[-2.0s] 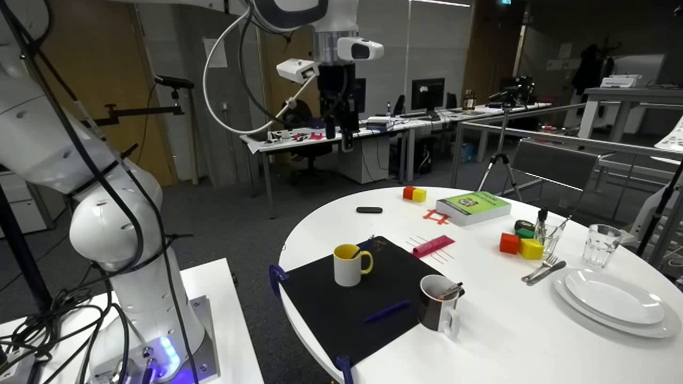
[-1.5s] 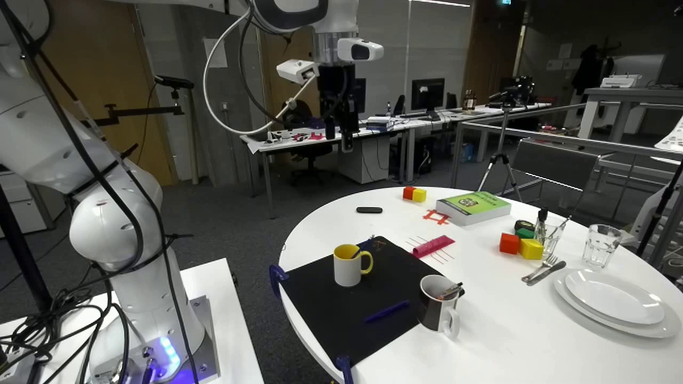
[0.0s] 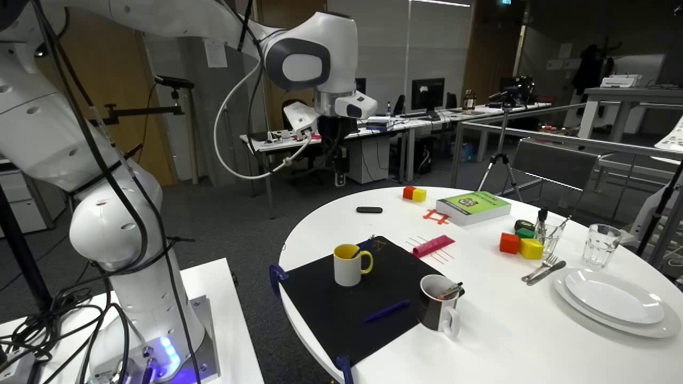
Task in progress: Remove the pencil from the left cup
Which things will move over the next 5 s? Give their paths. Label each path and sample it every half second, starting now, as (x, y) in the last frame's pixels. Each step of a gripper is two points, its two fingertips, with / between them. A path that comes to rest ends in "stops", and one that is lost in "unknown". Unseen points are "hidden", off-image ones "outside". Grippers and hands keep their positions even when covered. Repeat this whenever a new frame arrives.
gripper: (341, 185)/(330, 168) (350, 210)/(339, 192) (353, 218)/(342, 200) (365, 227)/(355, 208) (366, 238)/(355, 220) (363, 237)/(352, 219) (363, 236)/(352, 219) (365, 242)/(355, 224) (371, 246)/(359, 228) (375, 247)/(363, 230) (376, 250)/(367, 236)

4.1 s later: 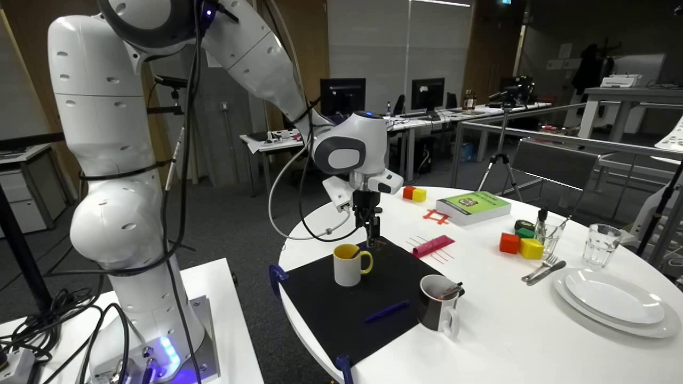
blue pencil: (356, 254) (356, 254) (356, 254) (356, 254) (355, 254) (356, 251) (358, 244) (367, 235) (378, 226) (388, 239) (390, 255)
gripper: (371, 246)/(360, 228) (375, 247)/(363, 230) (376, 250)/(368, 238) (373, 247)/(371, 244) (372, 245)/(371, 244) (374, 242)/(373, 240) (378, 232)/(377, 231) (385, 220)/(385, 219) (399, 215)/(398, 214) (411, 227)/(410, 225) (413, 244)/(412, 243)

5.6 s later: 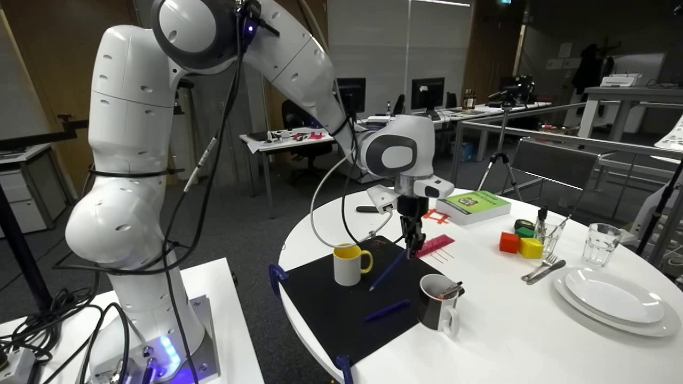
blue pencil: (388, 270) (387, 278) (384, 284) (382, 286) (382, 288) (383, 294) (385, 302) stops
gripper: (413, 260)/(412, 258) (411, 269)/(411, 268) (408, 277)/(407, 276) (405, 280)/(404, 279) (405, 283)/(404, 282) (403, 285)/(402, 284) (407, 287)/(398, 278) (415, 281)/(400, 267) (421, 268)/(406, 255) (431, 260)/(416, 245) (439, 263)/(426, 247)

